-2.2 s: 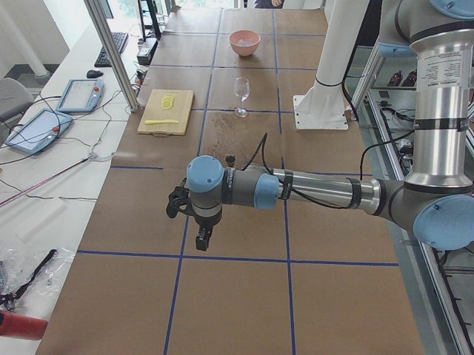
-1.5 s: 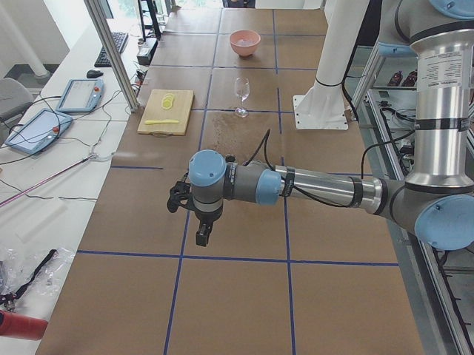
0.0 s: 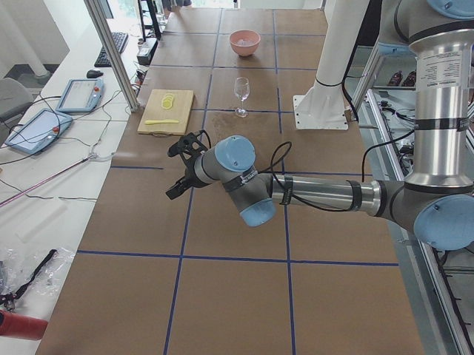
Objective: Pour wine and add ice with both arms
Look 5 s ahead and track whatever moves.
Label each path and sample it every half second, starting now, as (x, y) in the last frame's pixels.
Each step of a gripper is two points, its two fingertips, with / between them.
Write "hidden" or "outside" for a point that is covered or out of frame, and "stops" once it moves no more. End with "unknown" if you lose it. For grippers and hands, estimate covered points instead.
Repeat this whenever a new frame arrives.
robot's left gripper: (171, 192)/(191, 176) (180, 162)/(197, 146) (194, 148)/(206, 132) (212, 151)/(219, 135) (225, 161)/(229, 145) (228, 166)/(231, 150) (228, 173)/(231, 158) (227, 176)/(230, 162) (225, 173)/(227, 163) stops

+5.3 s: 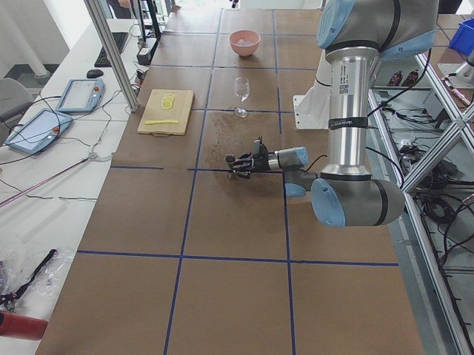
steel jigger: (230, 166) (230, 166) (230, 166) (230, 162) (231, 151) (232, 137) (233, 128) (233, 117) (233, 106) (233, 99) (234, 93)
robot's left gripper: (228, 171)/(229, 165) (229, 171)/(230, 166) (229, 170)/(229, 167) (229, 168)/(229, 164) (229, 154)/(230, 150) (229, 140)/(231, 137) (229, 132)/(231, 129) (228, 119)/(230, 117) (229, 107)/(231, 106) (232, 98)/(235, 97) (233, 93)/(236, 92)

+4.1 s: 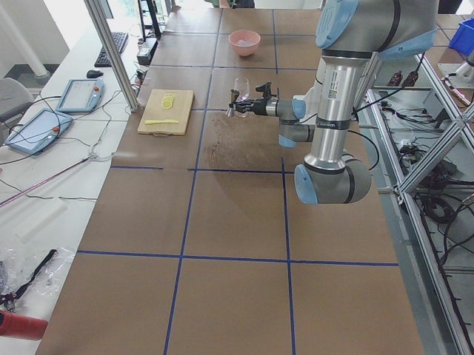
steel jigger: (233, 104) (233, 98) (234, 92) (233, 87) (233, 82) (233, 79) (233, 76) (234, 74) (234, 73) (231, 76) (230, 87)
robot's left gripper: (230, 105)/(232, 104) (233, 95)/(235, 94) (233, 92)/(235, 92) (231, 88)/(233, 89) (231, 84)/(232, 86) (232, 79)/(233, 82) (232, 74)/(233, 77) (232, 72)/(233, 76) (232, 72)/(232, 75) (229, 72)/(230, 76) (226, 86)/(227, 89)

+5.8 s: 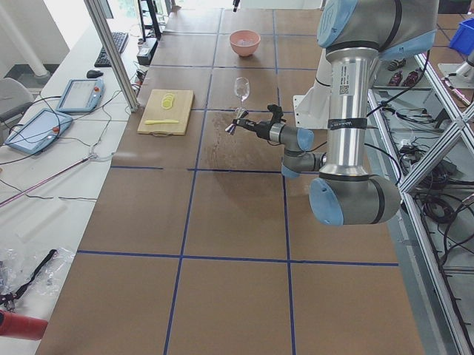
steel jigger: (236, 121) (237, 134) (237, 147) (235, 155) (233, 164) (232, 169) (231, 167) (231, 166) (233, 165) stops
robot's left gripper: (234, 122)/(236, 123) (238, 139)/(241, 138) (234, 151)/(236, 148) (229, 163)/(232, 160) (230, 171)/(231, 167) (230, 172)/(231, 169) (228, 170)/(230, 167) (230, 169)/(231, 166) (231, 169)/(233, 165) (233, 168)/(235, 165) (235, 167)/(236, 164)

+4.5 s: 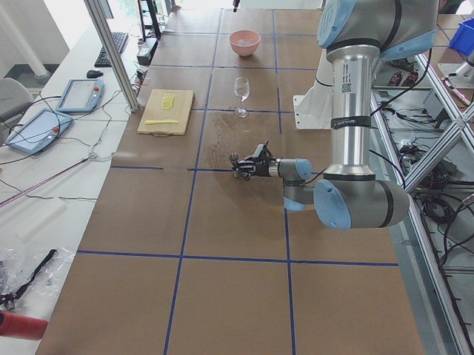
robot's left gripper: (233, 168)/(235, 165) (235, 167)/(237, 164) (234, 168)/(236, 165) (234, 170)/(238, 163) (232, 169)/(240, 155) (229, 160)/(237, 145) (221, 152)/(231, 139) (190, 157)/(204, 148) (153, 174)/(171, 164) (139, 211)/(157, 195) (186, 246)/(195, 222)

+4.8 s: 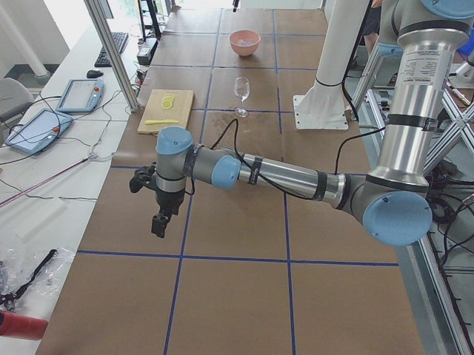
clear ice cube: (243, 43) (243, 43) (243, 43) (243, 43) (243, 43) (243, 43) (243, 43) (243, 43) (237, 42) (231, 41) (227, 40)
robot's left gripper: (161, 236)/(175, 215) (213, 255)/(219, 229) (219, 256)/(225, 230) (217, 253)/(224, 227) (216, 252)/(224, 226) (216, 252)/(223, 226) (215, 253)/(223, 227) (214, 253)/(222, 227) stops
robot's right gripper: (233, 16)/(233, 9) (233, 15)/(232, 9) (230, 24)/(230, 18) (233, 39)/(233, 32) (239, 43)/(238, 37) (242, 45)/(240, 40) (242, 47)/(241, 42) (242, 47)/(241, 43) (241, 46)/(240, 44) (233, 42)/(232, 39) (226, 47)/(226, 45)

